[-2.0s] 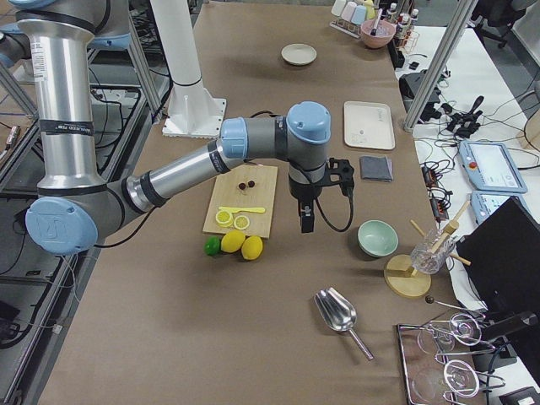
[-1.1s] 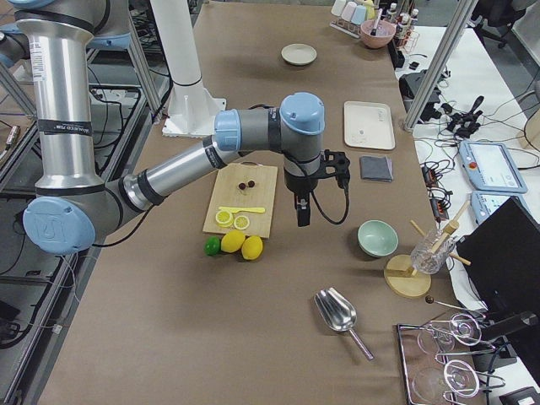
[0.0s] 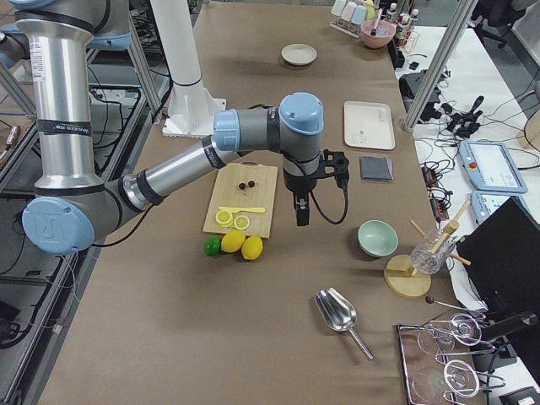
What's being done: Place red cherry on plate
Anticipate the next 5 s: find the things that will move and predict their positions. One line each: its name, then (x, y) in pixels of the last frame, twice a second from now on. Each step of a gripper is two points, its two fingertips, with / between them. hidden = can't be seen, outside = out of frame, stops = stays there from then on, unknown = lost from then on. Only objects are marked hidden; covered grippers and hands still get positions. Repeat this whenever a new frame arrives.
robot's left gripper: outside (295, 4)/(294, 2) (307, 11)/(306, 10) (311, 24)/(310, 25) (310, 31)/(308, 33) (308, 33)/(305, 35) (305, 41)/(302, 43) (304, 43)/(301, 45) (303, 44)/(300, 47) stops
robot's right gripper: (298, 196)/(301, 224) (297, 196)/(299, 224) (293, 197)/(295, 225) (289, 199)/(290, 227) (286, 202)/(286, 230) stops

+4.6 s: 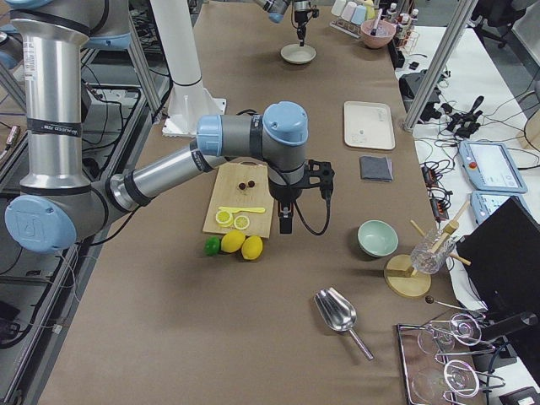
round cream plate: (298, 53) (299, 48) (301, 45) (306, 45) (302, 59) (292, 79) (283, 100) (281, 109) hidden hidden hidden
robot's left gripper: (301, 47)/(301, 47) (301, 47)/(300, 47) (302, 38)/(302, 38) (306, 33)/(307, 33) (303, 52)/(303, 53) (293, 74)/(293, 74) (283, 92)/(283, 92) (281, 102)/(281, 102) (282, 104)/(282, 105) (284, 99)/(284, 104) (291, 78)/(290, 83)
robot's right gripper: (286, 203)/(286, 232) (286, 203)/(286, 231) (286, 202)/(286, 231) (286, 202)/(287, 230) (287, 200)/(288, 228) (288, 200)/(289, 228) (288, 199)/(290, 228) (287, 199)/(289, 227) (287, 199)/(288, 227) (289, 197)/(291, 226) (294, 192)/(296, 220)

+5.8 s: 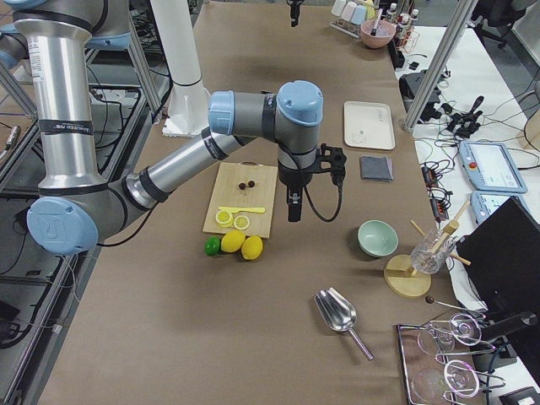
dark red cherry: (242, 186) (242, 186) (242, 186) (242, 186) (242, 186) (242, 186) (242, 185) (242, 185) (241, 185) (241, 184) (247, 170)
dark red cherry: (251, 183) (251, 183) (251, 183) (251, 183) (251, 183) (251, 183) (251, 183) (251, 183) (251, 183) (251, 184) (257, 173)
robot's left gripper: (294, 28)/(292, 30) (297, 12)/(296, 13) (296, 5)/(295, 7) stops
robot's right gripper: (293, 191)/(294, 220) (293, 189)/(294, 217) (290, 174)/(291, 197) (283, 156)/(285, 176) (267, 164)/(268, 182) (258, 178)/(259, 195) (254, 179)/(255, 195) (249, 176)/(249, 191) (246, 181)/(247, 189) (245, 187)/(245, 189) (250, 177)/(250, 179)

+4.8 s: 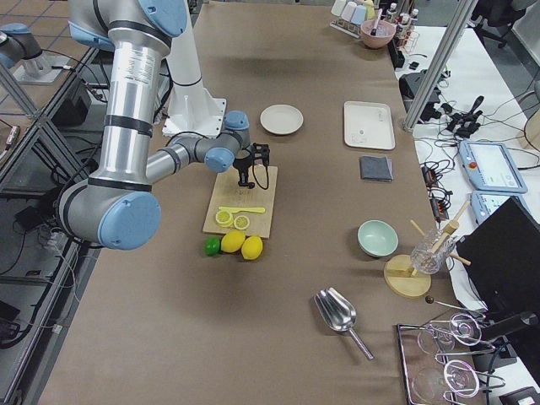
dark red cherry: (241, 184) (254, 153) (264, 125) (270, 102) (269, 94) (268, 98) (269, 104) (270, 110) (269, 116) (268, 121) (268, 121)
dark red cherry: (251, 185) (263, 158) (273, 133) (278, 110) (277, 102) (275, 105) (276, 111) (276, 117) stops
robot's right gripper: (246, 184)/(246, 186) (256, 164)/(255, 167) (270, 121)/(270, 123) (275, 100)/(275, 102) (273, 94)/(273, 96) (271, 102)/(271, 103) (270, 108)/(270, 109) (273, 112)/(273, 114) (276, 116)/(275, 118) (279, 111)/(276, 120) (283, 106)/(280, 118)

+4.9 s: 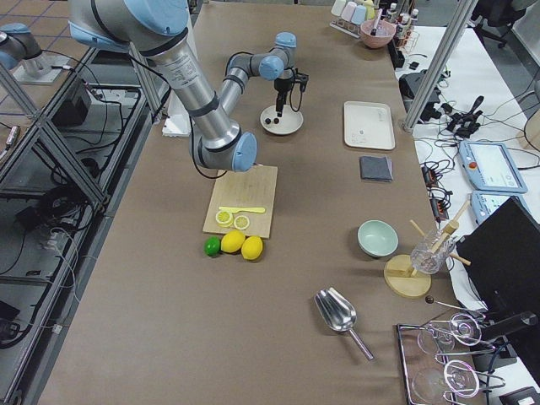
robot's left gripper: (295, 2)/(295, 5) (294, 3)/(294, 5) (292, 4)/(292, 6) (294, 2)/(294, 3) (292, 3)/(291, 4) (288, 6)/(287, 9) (284, 4)/(284, 7) (295, 8)/(297, 12) (300, 4)/(302, 8) (302, 3)/(304, 7) (304, 2)/(305, 5)
robot's right gripper: (283, 106)/(280, 118) (288, 117)/(287, 131) (295, 143)/(296, 160) (290, 173)/(294, 194) (281, 180)/(283, 204) (270, 193)/(271, 217) (261, 211)/(264, 238) (262, 215)/(264, 242) (278, 216)/(281, 243) (297, 230)/(301, 259) (299, 252)/(304, 283)

